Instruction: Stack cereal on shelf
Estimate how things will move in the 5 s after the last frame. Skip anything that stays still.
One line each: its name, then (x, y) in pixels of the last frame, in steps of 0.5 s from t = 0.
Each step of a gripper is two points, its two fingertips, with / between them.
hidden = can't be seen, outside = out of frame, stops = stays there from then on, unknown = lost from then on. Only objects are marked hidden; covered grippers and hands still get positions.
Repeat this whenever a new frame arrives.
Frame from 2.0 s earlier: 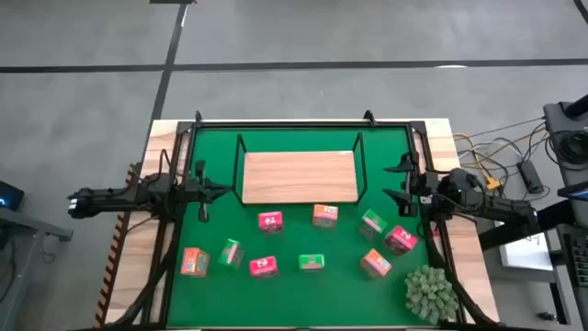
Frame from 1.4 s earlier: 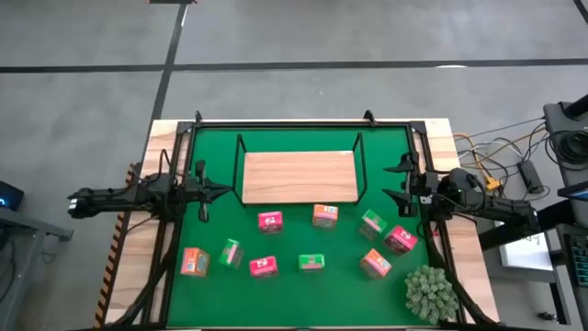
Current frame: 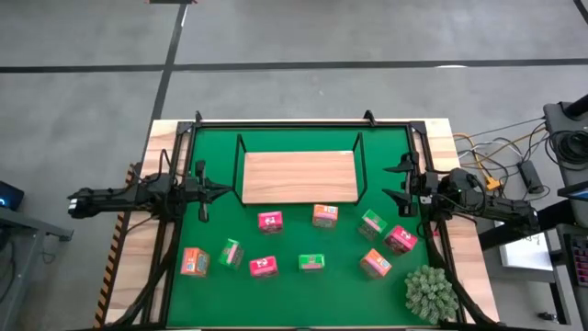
robot's left gripper: (232, 188)/(232, 188) (232, 188)/(232, 188) (222, 174)/(222, 174) (211, 169)/(211, 169) (231, 174)/(231, 174) (234, 196)/(234, 196) (233, 204)/(233, 204) stops
robot's right gripper: (375, 190)/(376, 172) (375, 190)/(376, 172) (381, 182)/(380, 166) (369, 166)/(371, 151) (341, 160)/(345, 145) (332, 165)/(335, 150) (311, 186)/(313, 169) (296, 192)/(296, 174) (307, 222)/(303, 204) (303, 223)/(301, 205) (293, 222)/(292, 203)

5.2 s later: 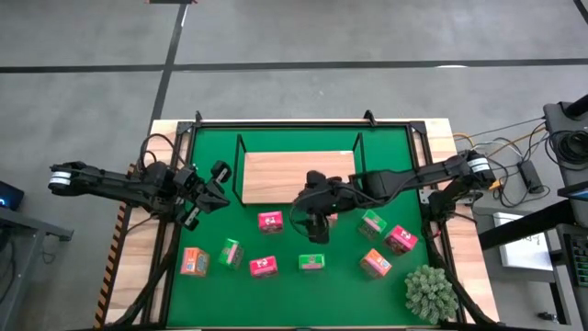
green cereal box: (311, 263) (311, 263) hidden hidden hidden hidden (289, 208) (275, 170) (270, 154) stops
robot's right gripper: (294, 226)/(293, 208) (308, 264)/(307, 245) (315, 271)/(315, 252) (315, 268)/(315, 254) (315, 266)/(314, 257) (307, 256)/(307, 246) (291, 183)/(291, 174) (275, 151)/(275, 145) (273, 151)/(274, 142) (272, 150)/(273, 138) (287, 146)/(287, 140)

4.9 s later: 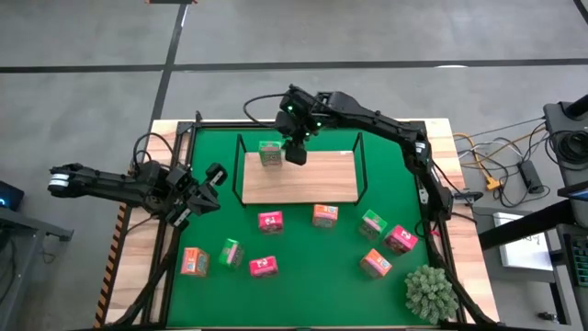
robot's left gripper: (220, 207)/(220, 207) (220, 207)/(220, 207) (220, 207)/(220, 207) (220, 207)/(220, 207) (220, 207)/(220, 207) (220, 207)/(220, 207) (222, 208)/(222, 208) (223, 208)/(223, 208) (223, 208)/(223, 208) (226, 209)/(226, 209) (240, 213)/(240, 213)
robot's right gripper: (283, 147)/(284, 138) (282, 147)/(282, 147) (275, 148)/(275, 148) (282, 153)/(282, 153) (272, 149)/(272, 148) (280, 155)/(280, 155) (273, 185)/(273, 184) (271, 211)/(271, 210) (276, 226)/(276, 226) (286, 222)/(286, 221) (307, 212)/(307, 212)

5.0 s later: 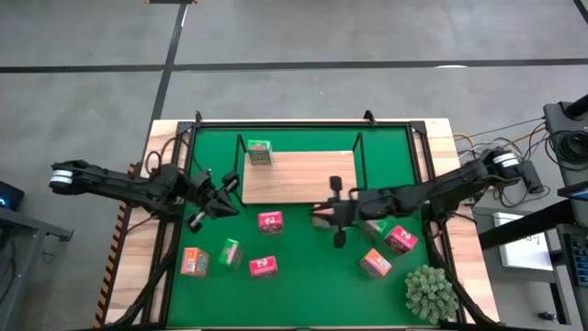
pink cereal box: (270, 222) (270, 222) (270, 222) (270, 222) (270, 222) (270, 222) (270, 222) (270, 222) (270, 222) (281, 219) (303, 169)
robot's left gripper: (240, 213)/(240, 213) (258, 211)/(258, 211) (271, 230)/(271, 230) (271, 229)/(271, 231) (273, 212)/(273, 225) (274, 209)/(275, 224) (270, 209)/(271, 227) (269, 208)/(270, 228) (270, 212)/(270, 224) (277, 210)/(277, 220) (300, 161)/(299, 172)
robot's right gripper: (307, 212)/(307, 212) (324, 208)/(324, 208) (332, 205)/(332, 205) (345, 201)/(344, 200) stops

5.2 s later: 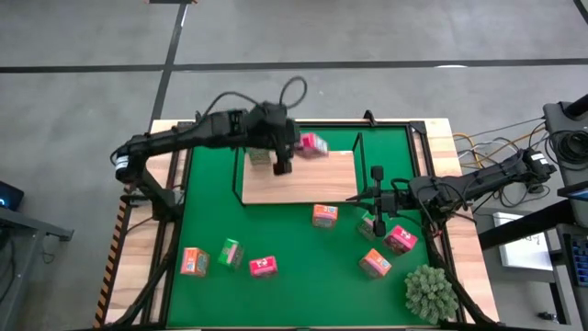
pink cereal box: (312, 145) (304, 148) (298, 145) stops
robot's left gripper: (302, 136)/(303, 147) (297, 138)/(299, 147) (294, 135)/(294, 144) (294, 140)/(295, 148) (296, 140)/(296, 150) (296, 136)/(296, 149) (297, 148)/(296, 162) (284, 214)/(282, 230) (264, 201)/(265, 217) (256, 191)/(258, 206) (256, 192)/(257, 207)
robot's right gripper: (345, 202)/(345, 202) (347, 200)/(347, 200) (347, 201)/(347, 201) (348, 198)/(348, 198) (348, 198)/(348, 197) (348, 198)/(348, 197) (348, 198)/(348, 197) (348, 198)/(348, 197) (348, 198)/(348, 198) (340, 208)/(340, 208) (375, 212)/(375, 212)

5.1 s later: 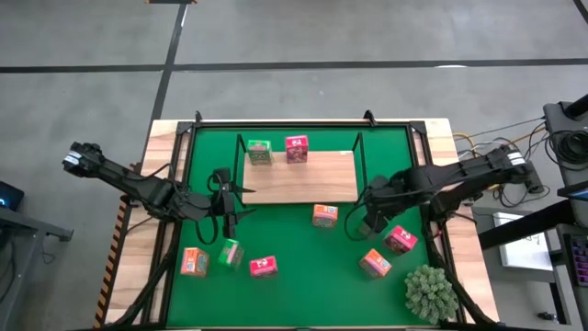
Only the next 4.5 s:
green cereal box: (372, 225) hidden hidden hidden hidden (358, 214) (320, 197) (272, 175) (270, 177) (265, 174)
robot's left gripper: (256, 192)/(257, 207) (256, 192)/(257, 207) (256, 192)/(257, 207) (256, 192)/(257, 207) (256, 192)/(257, 207) (255, 193)/(256, 207) (244, 183)/(246, 199) (225, 164)/(230, 178) stops
robot's right gripper: (383, 212)/(383, 212) (376, 218)/(380, 214) (369, 228)/(380, 214) (370, 226)/(378, 216) (371, 225)/(376, 218) (371, 216)/(376, 210) (328, 196)/(330, 187) (283, 172)/(285, 164) (276, 174)/(277, 167) (269, 172)/(269, 163)

